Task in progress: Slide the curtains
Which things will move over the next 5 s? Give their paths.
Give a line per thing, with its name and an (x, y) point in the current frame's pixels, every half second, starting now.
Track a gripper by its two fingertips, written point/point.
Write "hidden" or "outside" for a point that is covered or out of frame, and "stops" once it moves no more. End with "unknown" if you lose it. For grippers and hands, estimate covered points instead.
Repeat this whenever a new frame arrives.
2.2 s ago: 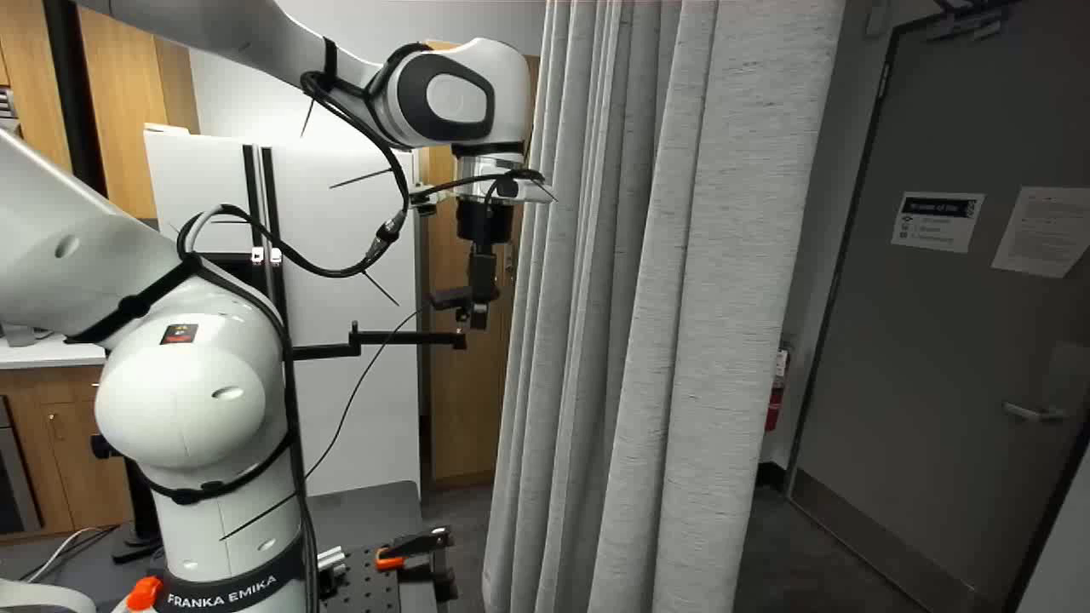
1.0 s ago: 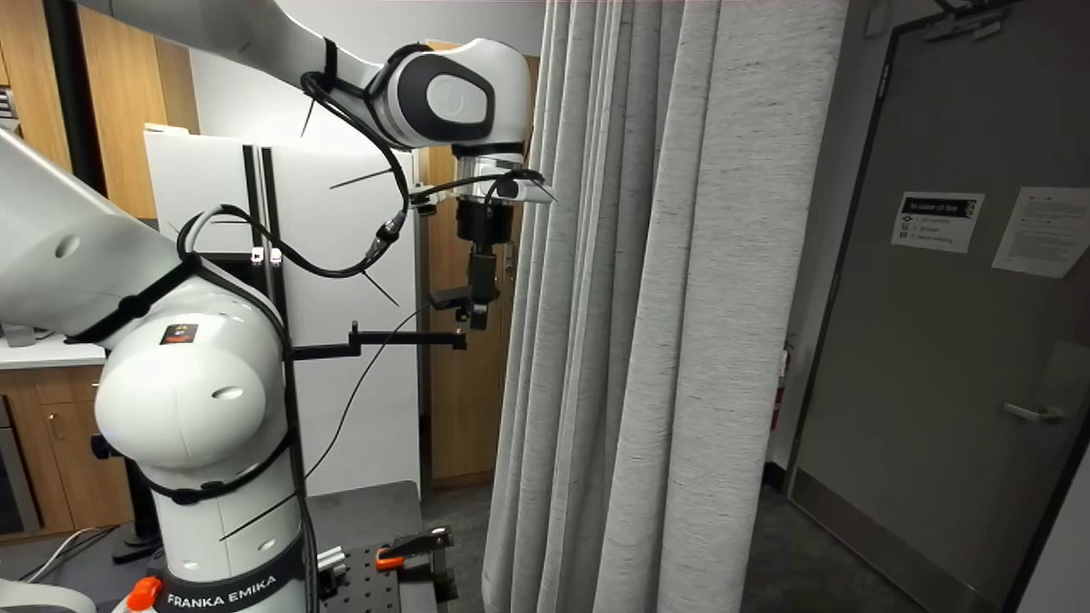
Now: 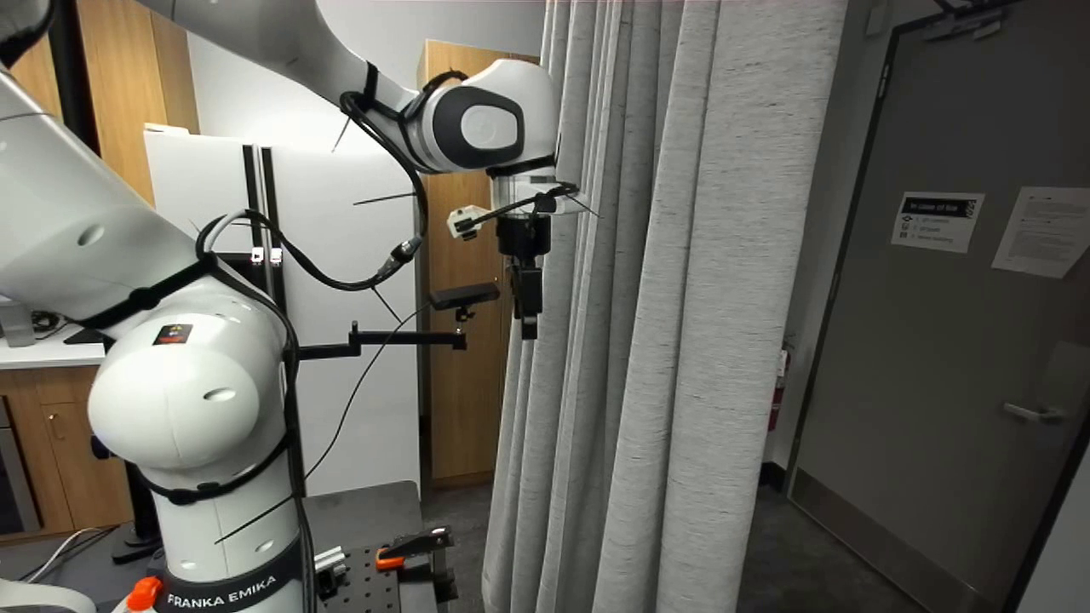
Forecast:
gripper: (531, 337)/(523, 318) (595, 339)/(582, 320) (656, 321)/(638, 300) (701, 313)/(679, 291) (714, 341)/(685, 319) (739, 348)/(706, 324) (751, 366)/(713, 340) (752, 408)/(707, 379) (720, 388)/(672, 365) (670, 326)/(629, 307) (687, 299)/(646, 282)

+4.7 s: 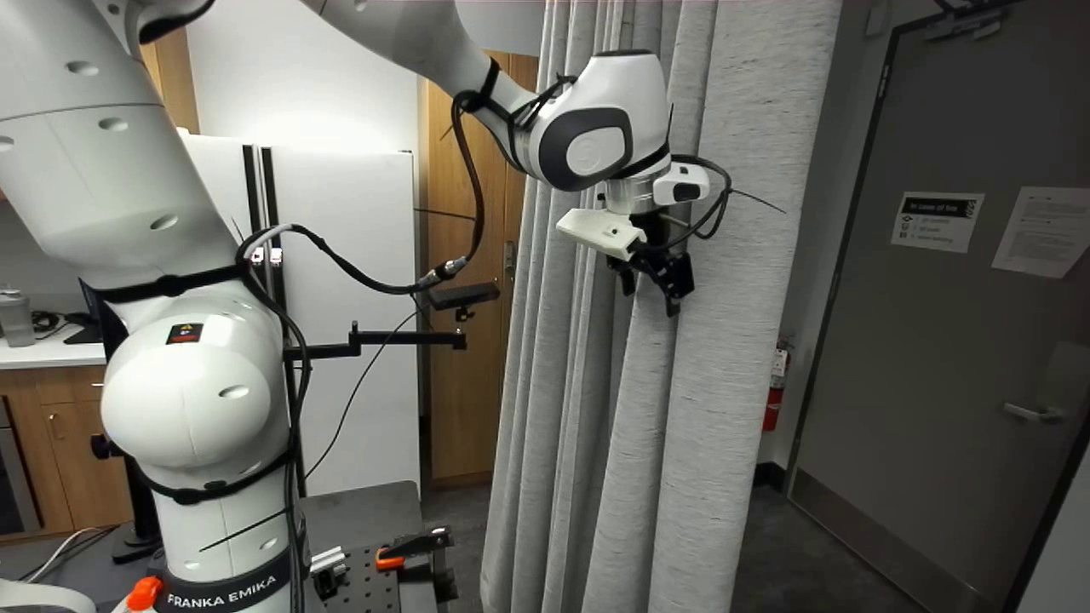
grey fabric curtain: (649, 301) (655, 301) (659, 301) (662, 301) (661, 301) (661, 301) (681, 301) (711, 302) (747, 303) (770, 304) (784, 305)
gripper: (672, 313)/(632, 294) (693, 297)/(651, 280) (710, 296)/(667, 279) (739, 280)/(696, 264) (738, 258)/(704, 246) (728, 260)/(720, 257) (761, 267)/(760, 266) (876, 273)/(874, 273) (963, 271)/(962, 270) outside outside

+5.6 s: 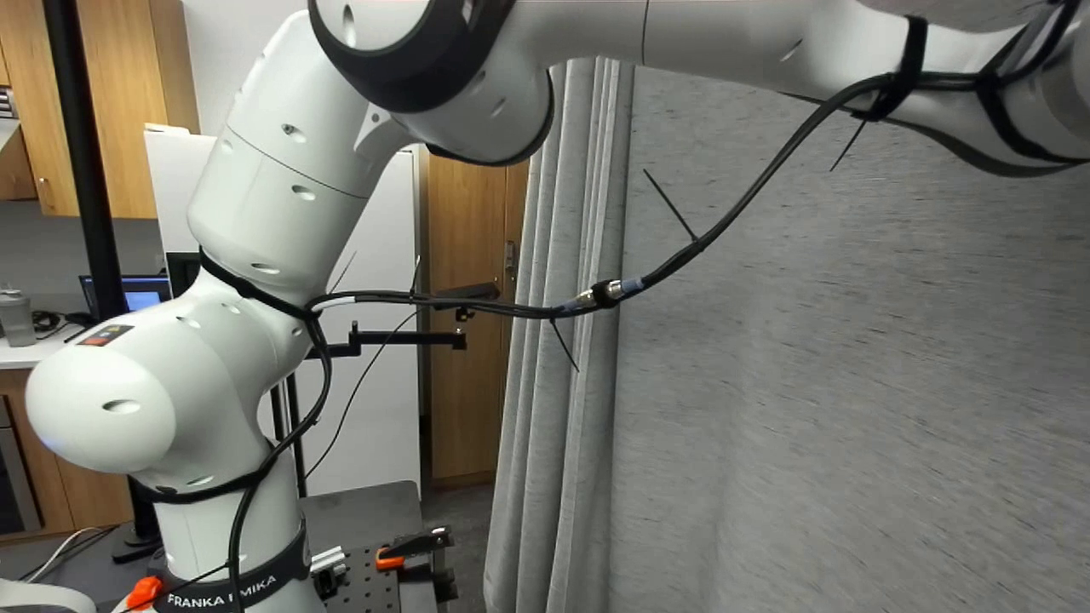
gripper: outside outside outside outside outside outside outside outside/(1050, 576) (902, 537)/(816, 479) (709, 448)/(649, 414) (606, 394)/(558, 369)

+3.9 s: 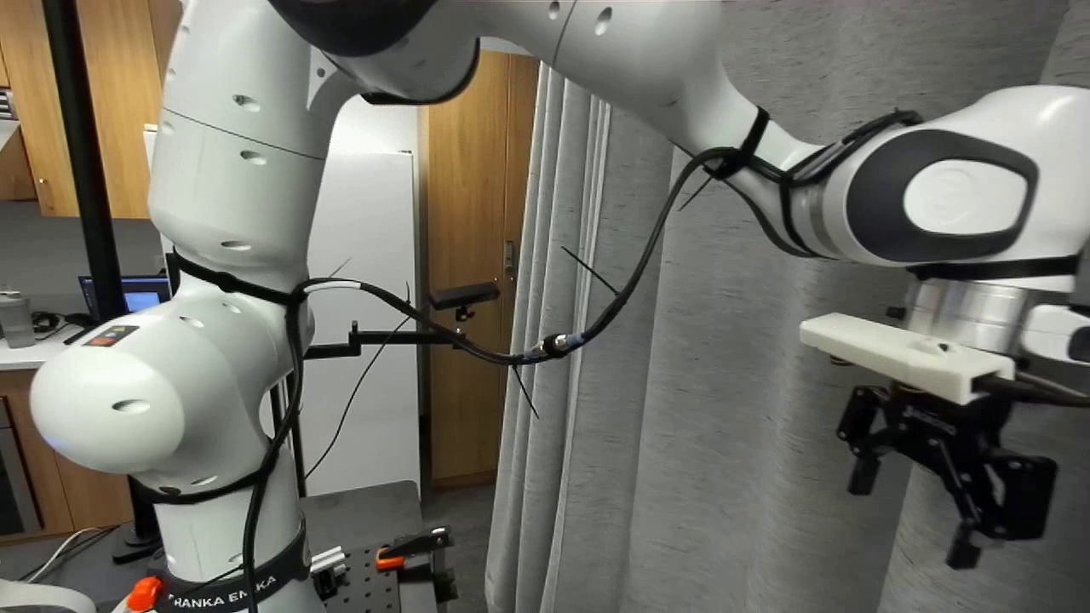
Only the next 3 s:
gripper: (967, 571)/(870, 503) (753, 467)/(688, 428) (620, 405)/(571, 378) (589, 389)/(543, 367) (582, 397)/(537, 375) stops

